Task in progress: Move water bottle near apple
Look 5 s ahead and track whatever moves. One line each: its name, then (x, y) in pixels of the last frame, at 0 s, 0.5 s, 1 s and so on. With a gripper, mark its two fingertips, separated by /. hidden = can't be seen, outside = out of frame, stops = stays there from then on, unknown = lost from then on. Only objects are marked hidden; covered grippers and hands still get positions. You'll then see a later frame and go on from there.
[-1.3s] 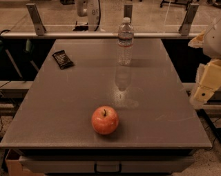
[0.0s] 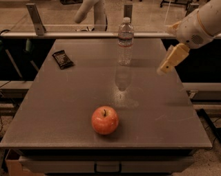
clear plastic water bottle: (126, 43) (126, 43) (126, 43) (126, 42) (126, 41) (126, 38) (129, 31) (126, 34) (122, 40) (116, 53) (109, 66)
robot gripper with yellow fingers: (160, 72)/(167, 30) (143, 62)/(153, 28) (132, 57)/(143, 29) (125, 53)/(134, 32) (121, 47)/(127, 33) (118, 41)/(122, 32) (121, 35)/(125, 25) (118, 38)/(122, 28) (114, 46)/(118, 35) (107, 60)/(111, 47) (100, 75)/(104, 59)

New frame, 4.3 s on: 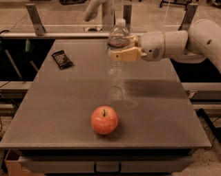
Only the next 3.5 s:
clear plastic water bottle: (118, 48) (112, 62) (111, 72) (115, 80) (123, 86) (128, 90) stops
robot gripper with yellow fingers: (109, 55)/(113, 43) (102, 70)/(107, 55) (102, 81)/(106, 65) (107, 89)/(110, 72) (115, 96)/(118, 78) (132, 108)/(124, 75) (146, 111)/(129, 66) (150, 108)/(133, 62)

